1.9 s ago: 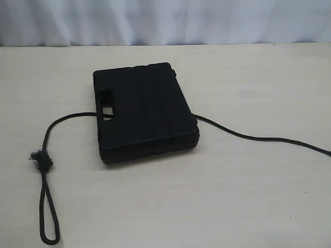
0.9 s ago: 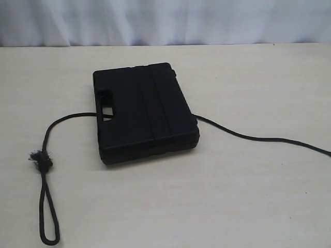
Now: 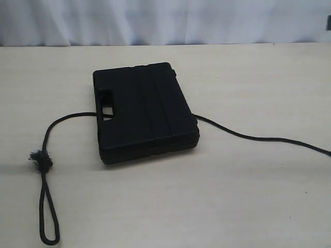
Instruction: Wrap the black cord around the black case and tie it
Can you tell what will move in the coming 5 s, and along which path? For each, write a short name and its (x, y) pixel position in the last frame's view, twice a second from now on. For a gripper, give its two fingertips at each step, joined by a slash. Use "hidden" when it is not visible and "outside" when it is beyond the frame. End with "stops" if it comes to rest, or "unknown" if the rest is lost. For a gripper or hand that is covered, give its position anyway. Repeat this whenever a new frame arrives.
robot's left gripper: outside outside (67, 90)/(80, 93) (91, 114)/(109, 113) (111, 112)/(118, 112) (113, 102)/(121, 101) (115, 90)/(125, 88) (118, 88)/(128, 86) stops
robot's right gripper: outside (232, 63)/(234, 62) (196, 87)/(217, 80) (192, 89)/(217, 80) (196, 88)/(221, 78) (201, 96)/(224, 83) (162, 132)/(183, 105) (135, 185)/(155, 148) (144, 172)/(163, 125) (125, 175)/(156, 136) (123, 171)/(149, 140)

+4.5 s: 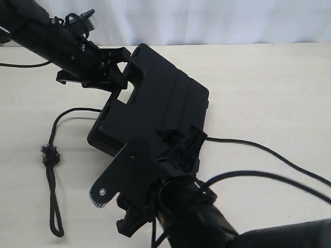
black plastic case: (152, 115) (152, 116) (152, 116) (155, 115) (171, 109) (179, 106) stops
black cord with looped end: (145, 149) (145, 149) (145, 149) (145, 149) (144, 148) (144, 148) (144, 148) (144, 148) (147, 147) (148, 146) (151, 139)
robot's left gripper: (120, 88)/(129, 85) (120, 88)/(129, 85) (121, 87)/(130, 84) (111, 83)/(129, 81) (58, 62)/(70, 78) (28, 124)/(17, 146) (33, 160)/(23, 167) (65, 143)/(46, 160) (59, 146)/(40, 163) (67, 149)/(48, 166) (61, 141)/(60, 143)
robot's right gripper: (125, 175)/(156, 136) (123, 171)/(149, 140) (130, 156)/(153, 132) (134, 157)/(155, 132) (161, 147)/(191, 128) (163, 145)/(193, 126) stops

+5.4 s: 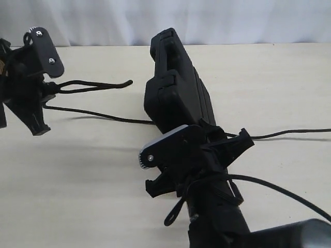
black cord with looped end: (153, 115) (159, 120) (163, 121) (167, 121) (156, 109) (148, 103) (143, 101) (146, 104) (150, 105) (157, 103) (161, 104)
robot's left gripper: (50, 96)/(51, 98) (81, 126)/(82, 128) (98, 137)/(99, 138) (109, 140)/(110, 141) (96, 87)/(97, 88) (85, 87)/(86, 89) (56, 53)/(57, 55) (59, 66)/(61, 68) (74, 75)/(76, 76) (81, 85)/(82, 86) (86, 80)/(88, 82)

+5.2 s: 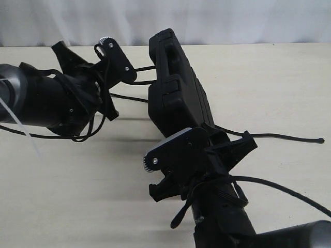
black plastic case: (185, 110) (185, 110) (185, 112) (185, 115) (184, 117) (184, 117) (184, 117) (184, 117) (185, 117) (178, 122) (158, 139)
black cord with looped end: (163, 104) (178, 104) (182, 105) (185, 110) (186, 113) (186, 113) (186, 113) (186, 112) (186, 112) (189, 108) (190, 111)
robot's left gripper: (94, 74)/(95, 76) (128, 76)/(129, 77) (139, 76)/(141, 77) (141, 74)/(142, 76) (141, 74)/(142, 76) (141, 74)/(142, 76) (141, 74)/(142, 76) (141, 74)/(142, 76) (141, 75)/(142, 76) (124, 60)/(133, 75) (130, 66)/(147, 89)
robot's right gripper: (170, 146)/(202, 128) (170, 149)/(202, 131) (162, 148)/(201, 124) (168, 158)/(212, 130) (226, 74)/(264, 68) (201, 88)/(219, 86) (182, 96)/(199, 96) (175, 91)/(192, 96) (183, 96)/(186, 97) (185, 72)/(188, 73) (189, 52)/(192, 53)

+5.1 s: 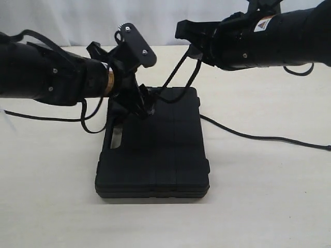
black cord with looped end: (189, 112) (189, 112) (189, 112) (189, 112) (191, 112) (193, 112) (194, 114) (195, 116) (196, 118) stops
robot's left gripper: (131, 72)/(147, 93) (148, 80)/(161, 97) (145, 86)/(159, 103) (158, 87)/(165, 108) (162, 97)/(163, 102) (166, 96)/(167, 101) (164, 96)/(165, 101) (164, 105)/(165, 110) (166, 112)/(166, 117) stops
robot's right gripper: (190, 52)/(192, 53) (191, 52)/(194, 53) (191, 50)/(194, 51) (192, 50)/(194, 51) (193, 54)/(195, 55) (212, 53)/(215, 53) (235, 47)/(269, 44) (323, 101)/outside (303, 128)/(310, 115) (277, 136)/(279, 125) (273, 145)/(274, 134)

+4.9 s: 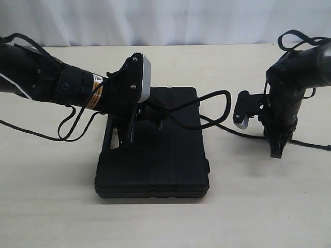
black cord with looped end: (196, 119) (196, 123) (180, 125) (167, 119) (163, 111) (163, 104) (167, 97) (167, 95) (171, 96) (172, 103) (168, 105)
robot's left gripper: (165, 112)/(165, 117) (165, 112)/(165, 117) (166, 113)/(165, 119) (157, 107)/(155, 111) (157, 80)/(154, 84) (153, 71)/(150, 75) (158, 55)/(155, 59) (158, 54)/(154, 58) (163, 49)/(160, 54) (167, 58)/(164, 63) (174, 57)/(171, 62)
robot's right gripper: (273, 145)/(274, 134) (278, 148)/(278, 146) (237, 124)/(239, 124) (193, 93)/(195, 93) (202, 80)/(204, 81) (208, 82)/(210, 83) (213, 64)/(213, 66) (211, 61)/(211, 64) (228, 83)/(228, 86) (227, 97)/(228, 99) (209, 110)/(210, 113)

